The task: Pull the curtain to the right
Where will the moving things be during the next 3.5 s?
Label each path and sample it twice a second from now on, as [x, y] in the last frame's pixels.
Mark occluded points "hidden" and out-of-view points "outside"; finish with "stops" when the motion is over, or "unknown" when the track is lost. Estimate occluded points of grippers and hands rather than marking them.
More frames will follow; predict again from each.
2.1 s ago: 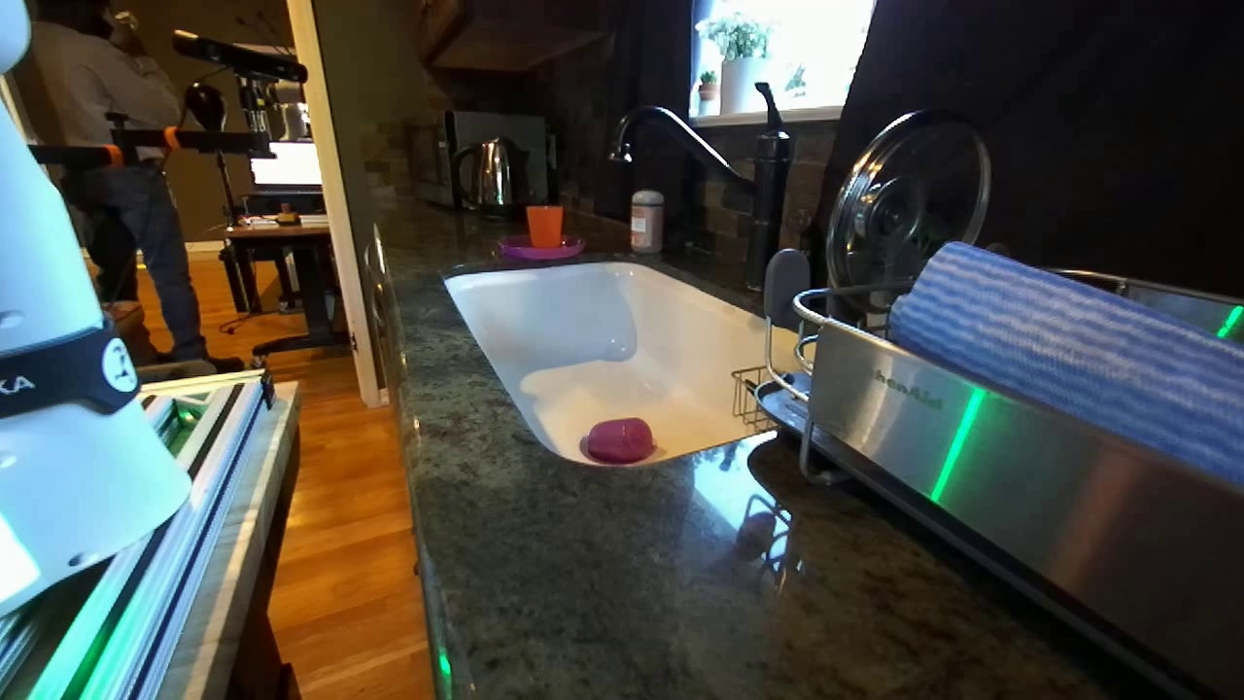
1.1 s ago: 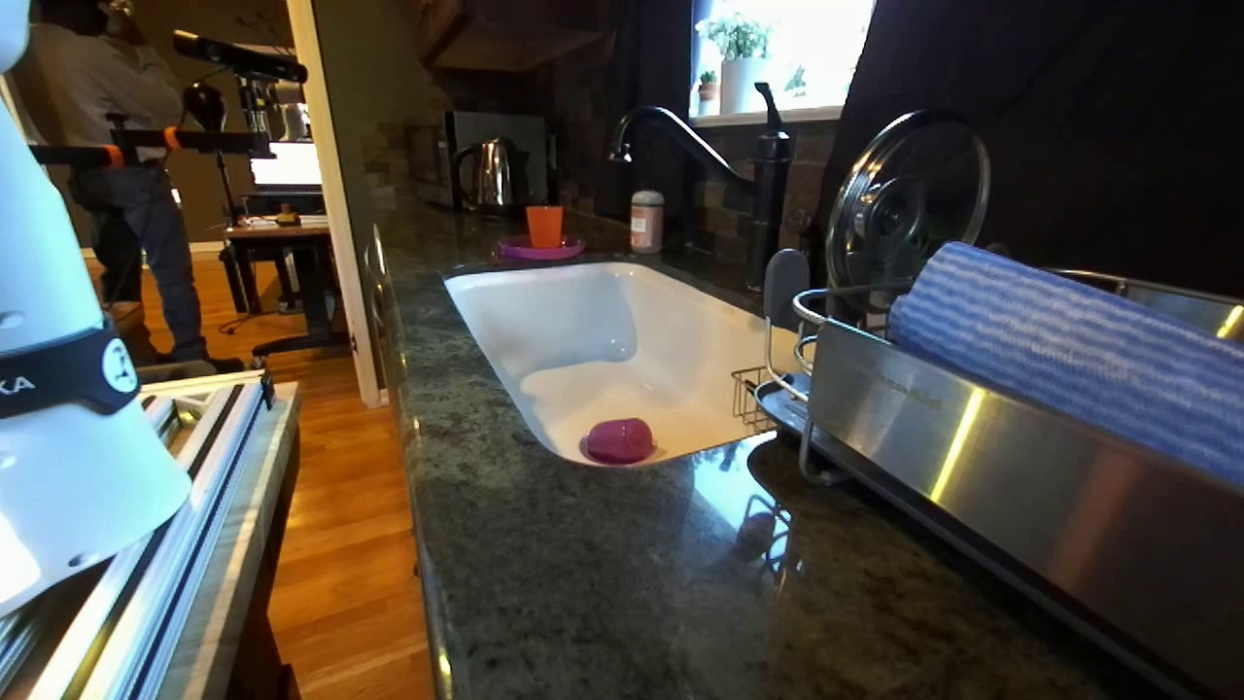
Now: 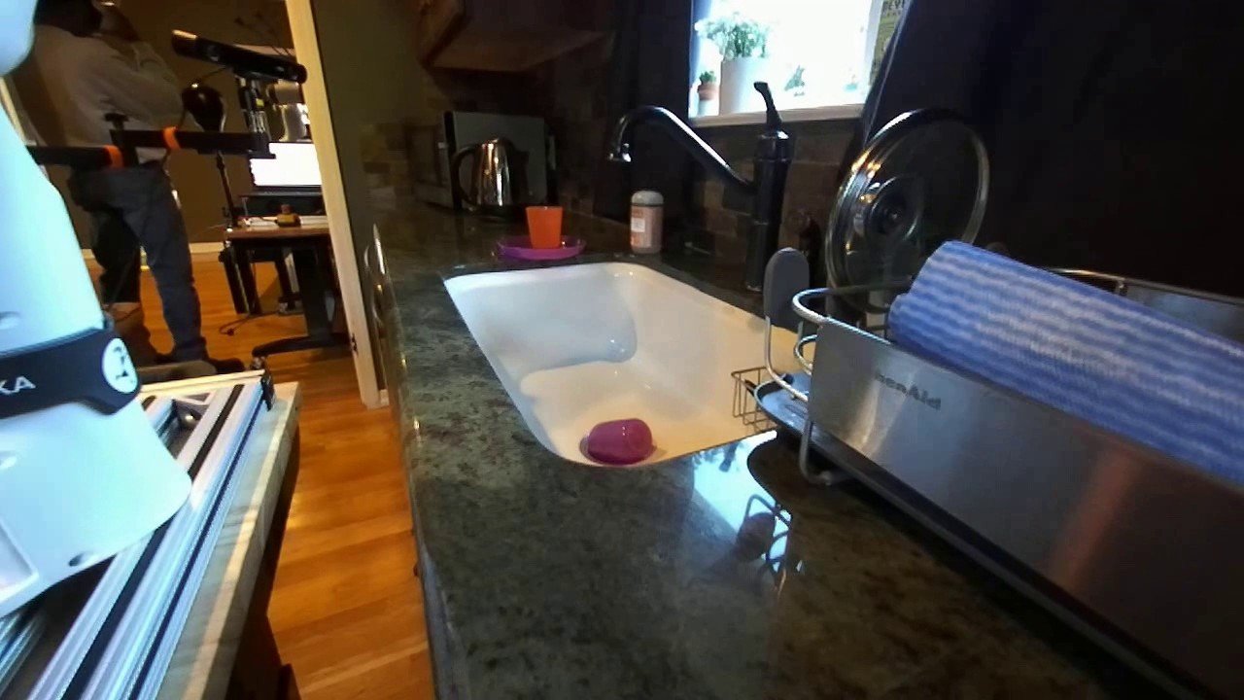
black curtain: [1061, 140] [1105, 149] [1149, 157] [1178, 163] hidden [1141, 136] hidden [1192, 187]

